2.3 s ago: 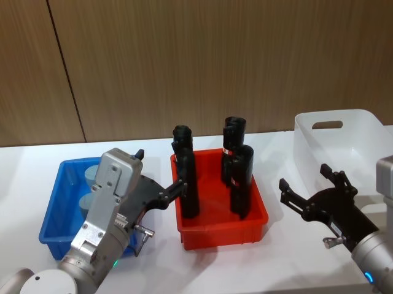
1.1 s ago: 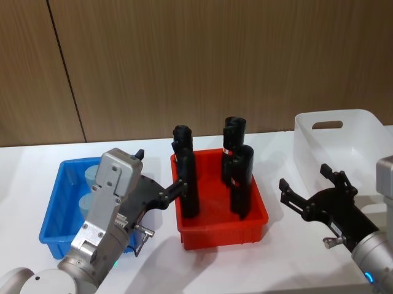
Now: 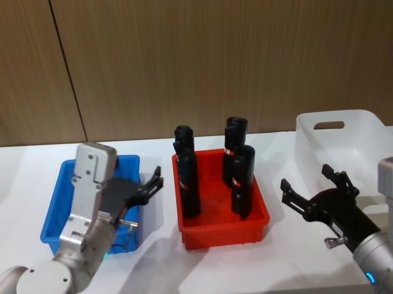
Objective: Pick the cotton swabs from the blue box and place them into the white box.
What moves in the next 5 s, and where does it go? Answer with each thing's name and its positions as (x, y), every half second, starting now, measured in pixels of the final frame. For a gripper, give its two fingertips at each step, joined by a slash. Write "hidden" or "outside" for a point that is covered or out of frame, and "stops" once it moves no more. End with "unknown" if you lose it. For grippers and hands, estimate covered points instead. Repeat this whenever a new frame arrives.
cotton swab jar with blue lid: hidden hidden (95, 211) (95, 211) (95, 211) (95, 211) (97, 210) (109, 187) (137, 165) (177, 150) (209, 140)
robot's left gripper: (117, 164)/(157, 173) (90, 175)/(130, 179) (72, 187)/(111, 187) (65, 195)/(103, 195) (68, 199)/(104, 200) (76, 200)/(111, 202) (85, 203)/(110, 204) (96, 177)/(120, 183) (126, 150)/(150, 159) (167, 135)/(190, 145) (201, 123)/(222, 134)

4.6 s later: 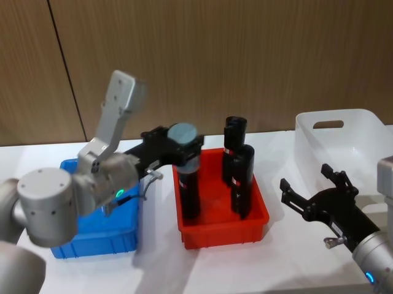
cotton swab jar with blue lid: (185, 148) (211, 139) (220, 136) (223, 135) (224, 134) stops
robot's left gripper: (176, 132)/(198, 142) (205, 122)/(226, 132) (215, 118)/(235, 129) (218, 117)/(238, 127) (219, 117)/(239, 127) (219, 117)/(240, 127) (219, 117)/(240, 127) (219, 117)/(239, 127) (219, 117)/(239, 127) (218, 116)/(240, 127) (213, 115)/(244, 130)
robot's right gripper: (282, 181)/(322, 167) (282, 181)/(322, 167) (281, 181)/(321, 166) (267, 181)/(304, 163) (249, 173)/(284, 154) (234, 161)/(266, 143) (217, 158)/(248, 139) (207, 156)/(238, 138) (207, 152)/(231, 138) (209, 148)/(228, 137) (209, 146)/(228, 135)

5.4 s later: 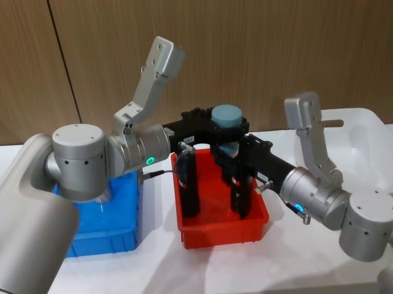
cotton swab jar with blue lid: (227, 130) (261, 127) (294, 123) (325, 122) (332, 157) (341, 185) (344, 193) stops
robot's left gripper: (213, 115)/(244, 130) (213, 115)/(244, 130) (213, 115)/(244, 130) (213, 115)/(244, 130) (213, 115)/(244, 130) (213, 115)/(244, 130) (213, 115)/(244, 130) (213, 115)/(244, 130) (208, 118)/(239, 134) (185, 131)/(218, 148) (163, 143)/(199, 161)
robot's right gripper: (213, 146)/(233, 135) (243, 142)/(263, 133) (281, 135)/(302, 128) (311, 133)/(332, 128) (327, 137)/(348, 133) (326, 140)/(360, 134) (329, 139)/(363, 134) (330, 139)/(364, 133) (329, 141)/(363, 134) (322, 148)/(357, 140) (311, 157)/(347, 147)

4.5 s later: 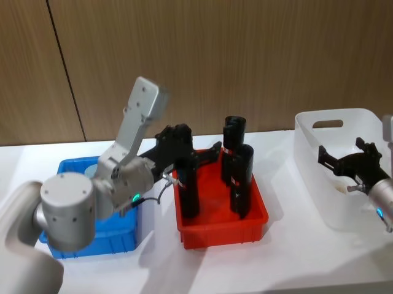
robot's left gripper: (185, 131)/(218, 148) (163, 143)/(199, 161) (146, 154)/(185, 172) (142, 156)/(182, 175) stops
robot's right gripper: (322, 148)/(357, 140) (311, 157)/(347, 147) (300, 166)/(337, 155) (286, 177)/(325, 164) (282, 181)/(322, 167) (282, 181)/(322, 167) (284, 181)/(321, 166) (276, 179)/(308, 163) (259, 175)/(287, 158) (247, 165)/(273, 149) (241, 160)/(266, 146)

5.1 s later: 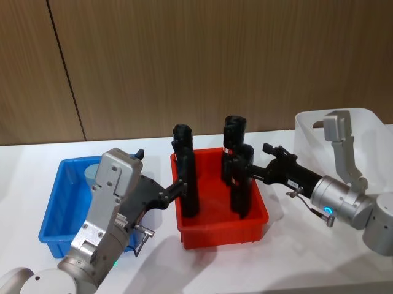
black garbage bag roll: (241, 181) (242, 181) (242, 181) (242, 178) (244, 167) (249, 152) (268, 135) (298, 122) (339, 120) (372, 151) (383, 187)
robot's right gripper: (240, 159)/(264, 145) (236, 158)/(259, 145) (231, 159)/(254, 145) (232, 156)/(247, 147) (233, 147)/(244, 140) (243, 124)/(253, 118) (260, 107)/(271, 101) (295, 92)/(309, 87) (339, 88)/(354, 84) (359, 95)/(387, 89) (361, 98)/outside

